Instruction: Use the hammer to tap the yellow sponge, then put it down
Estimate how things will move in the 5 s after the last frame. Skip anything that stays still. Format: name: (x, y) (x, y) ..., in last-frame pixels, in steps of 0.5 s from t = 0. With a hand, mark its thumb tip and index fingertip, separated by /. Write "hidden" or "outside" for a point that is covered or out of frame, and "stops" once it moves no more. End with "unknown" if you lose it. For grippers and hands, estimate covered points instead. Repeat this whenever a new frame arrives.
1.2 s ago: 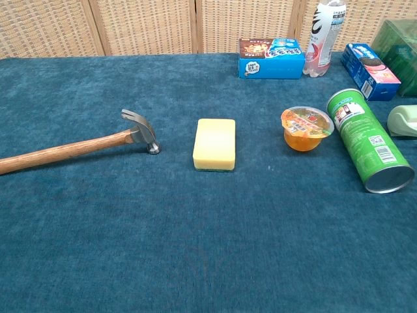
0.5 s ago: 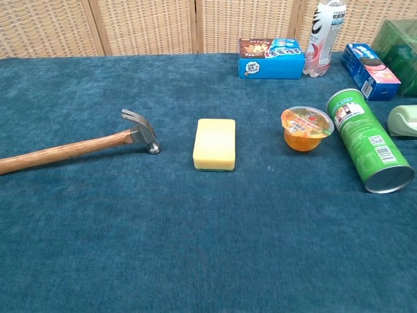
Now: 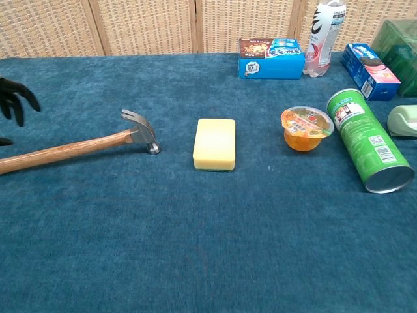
claw hammer with wooden handle: (81, 146) (81, 146) (82, 144) (91, 123) (100, 89) (115, 93) (142, 113) (151, 116) (130, 91) (111, 106) (104, 107)
five-fingered robot hand: (12, 142)/(38, 110) (69, 155)/(92, 128) (81, 157)/(104, 139) (100, 131)/(116, 125) (109, 100)/(117, 85) (128, 104)/(134, 89) (158, 123)/(164, 115) (171, 126)/(179, 126) (155, 101)/(163, 103) (140, 116)/(147, 119) (134, 117)/(141, 120)

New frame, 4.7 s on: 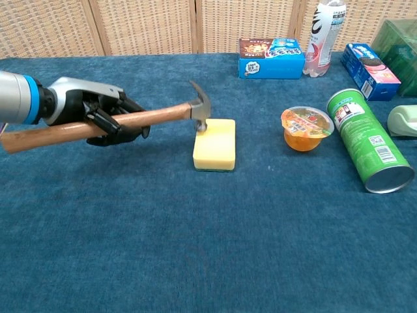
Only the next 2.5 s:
claw hammer with wooden handle: (110, 123) (100, 96) (73, 94) (64, 114) (86, 159) (86, 159)
five-fingered robot hand: (138, 133)/(145, 136) (131, 106)/(138, 109) (100, 102)/(108, 105) (86, 122)/(93, 123) (79, 146)/(97, 101) (29, 138)/(42, 74)

